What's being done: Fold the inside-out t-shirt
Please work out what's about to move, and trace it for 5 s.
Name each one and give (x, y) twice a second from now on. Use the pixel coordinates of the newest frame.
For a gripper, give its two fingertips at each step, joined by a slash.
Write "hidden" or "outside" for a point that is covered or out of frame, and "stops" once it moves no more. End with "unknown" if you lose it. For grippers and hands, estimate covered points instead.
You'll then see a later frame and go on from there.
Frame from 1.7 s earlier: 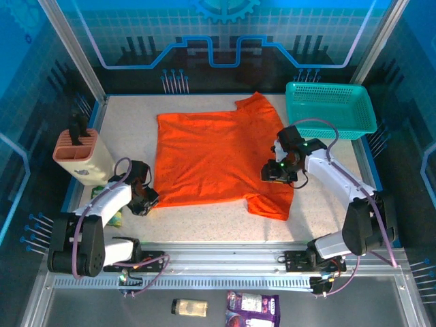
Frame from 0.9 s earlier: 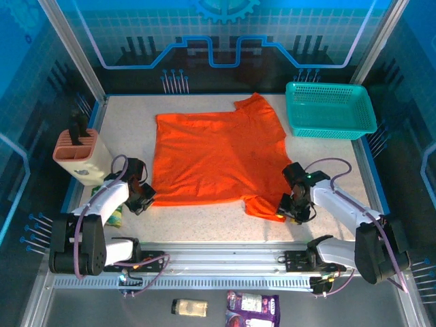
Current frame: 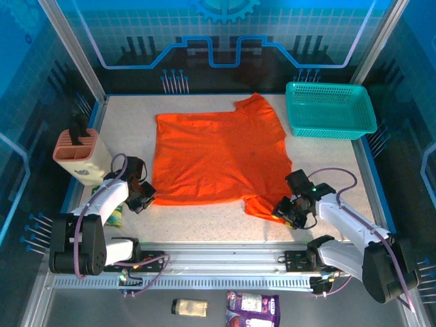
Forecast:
robot's left gripper: (150, 202)/(150, 202) (150, 203)/(150, 203) (145, 198)/(145, 198) (144, 190)/(144, 190) (148, 174)/(148, 174) (151, 166)/(151, 166) (152, 164)/(153, 163) (150, 161)/(154, 159) (148, 156)/(153, 152) (165, 174)/(169, 172) (164, 176)/(167, 174)
robot's right gripper: (275, 216)/(284, 223) (279, 216)/(280, 217) (284, 217)/(284, 218) (282, 201)/(283, 201) (279, 170)/(280, 170) (276, 157)/(276, 157) (274, 153)/(275, 153) (276, 151)/(277, 151) (272, 143)/(277, 145) (277, 170)/(284, 171) (280, 173)/(288, 175)

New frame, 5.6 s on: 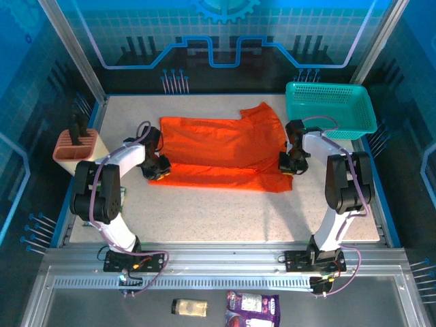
robot's left gripper: (163, 176)/(167, 174) (162, 179)/(165, 178) (160, 176)/(163, 174) (159, 186)/(160, 185) (156, 188)/(157, 188) (156, 187)/(158, 186) (165, 172)/(166, 171) (160, 172)/(162, 171) (160, 172)/(162, 170) (163, 170)/(166, 168) (165, 170)/(168, 168)
robot's right gripper: (285, 173)/(285, 173) (285, 167)/(286, 167) (286, 168)/(294, 169) (274, 174)/(284, 179) (277, 176)/(289, 185) (276, 174)/(290, 180) (249, 172)/(265, 179) (245, 170)/(261, 178) (240, 157)/(254, 166) (240, 149)/(252, 157) (234, 155)/(246, 163)

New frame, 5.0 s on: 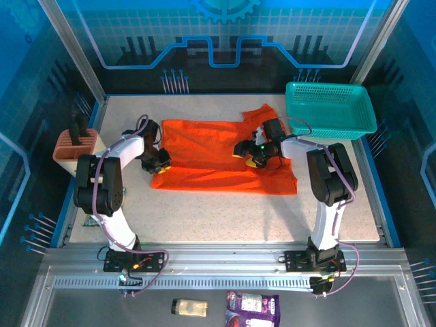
orange t-shirt: (228, 154) (228, 154) (228, 154) (228, 155) (227, 157) (224, 170) (223, 176) stops
robot's left gripper: (165, 170)/(168, 168) (165, 170)/(168, 168) (165, 171)/(168, 169) (166, 166)/(169, 164) (165, 171)/(168, 170) (160, 188)/(162, 186) (158, 193)/(160, 191) (153, 164)/(157, 161) (152, 142)/(158, 141) stops
robot's right gripper: (234, 155)/(246, 163) (241, 144)/(251, 151) (264, 149)/(273, 158) (268, 147)/(278, 155) (272, 169)/(284, 177) (270, 184)/(283, 192) (269, 192)/(281, 200) (268, 176)/(280, 183) (267, 159)/(280, 166) stops

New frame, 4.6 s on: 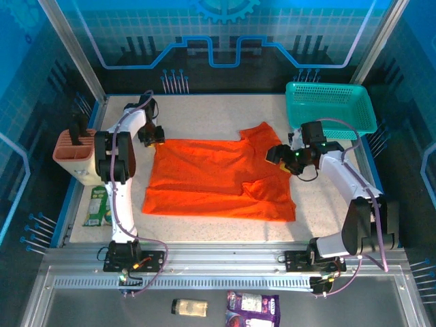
orange t-shirt: (221, 176) (220, 175) (220, 175) (220, 175) (220, 175) (220, 174) (221, 174) (221, 174) (221, 173) (221, 168) (221, 164)
robot's left gripper: (153, 146)/(160, 144) (155, 144)/(158, 143) (153, 144)/(159, 143) (153, 144)/(159, 143) (153, 144)/(158, 143) (152, 139)/(158, 138) (153, 141)/(158, 141) (151, 138)/(157, 137) (153, 143)/(157, 142) (156, 142)/(156, 142) (152, 126)/(153, 126)
robot's right gripper: (267, 159)/(280, 167) (265, 155)/(278, 162) (263, 131)/(272, 132) (259, 122)/(267, 122) (259, 123)/(263, 123) (261, 121)/(261, 121) (261, 116)/(262, 116) (261, 117)/(262, 117) (262, 115)/(262, 115) (263, 112)/(263, 112) (269, 101)/(270, 101)

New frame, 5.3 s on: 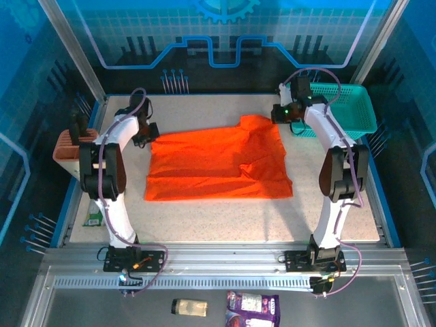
orange t-shirt: (220, 163) (220, 167) (220, 171) (220, 174) (220, 174) (220, 174) (220, 174) (220, 174) (219, 172) (218, 170) (218, 169)
robot's left gripper: (150, 140)/(150, 140) (144, 151)/(144, 150) (143, 169)/(146, 167) (143, 167)/(149, 164) (152, 161)/(161, 159) (144, 159)/(151, 158) (159, 142)/(165, 142) (158, 154)/(163, 155) (157, 153)/(157, 153) (150, 141)/(150, 141) (147, 142)/(153, 139)
robot's right gripper: (273, 118)/(273, 118) (277, 140)/(278, 140) (281, 158)/(281, 158) (276, 162)/(285, 163) (257, 158)/(267, 159) (262, 164)/(272, 166) (262, 155)/(271, 157) (255, 152)/(264, 154) stops

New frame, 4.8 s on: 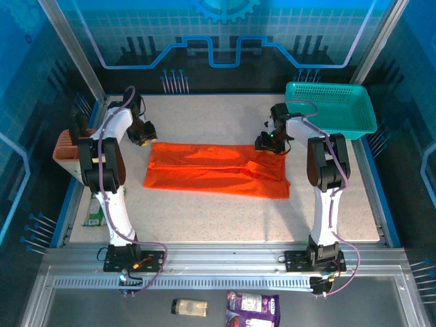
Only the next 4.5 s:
robot's left gripper: (148, 143)/(153, 141) (150, 155)/(156, 153) (148, 168)/(153, 163) (149, 167)/(154, 162) (150, 169)/(155, 164) (147, 170)/(153, 164) (148, 168)/(152, 164) (150, 160)/(150, 160) (149, 133)/(149, 133) (153, 122)/(153, 122)
robot's right gripper: (257, 151)/(266, 153) (257, 147)/(266, 149) (275, 170)/(284, 173) (273, 173)/(281, 177) (275, 174)/(276, 174) (273, 172)/(280, 175) (272, 176)/(280, 180) (276, 169)/(276, 169) (275, 136)/(276, 137) (273, 123)/(273, 124)

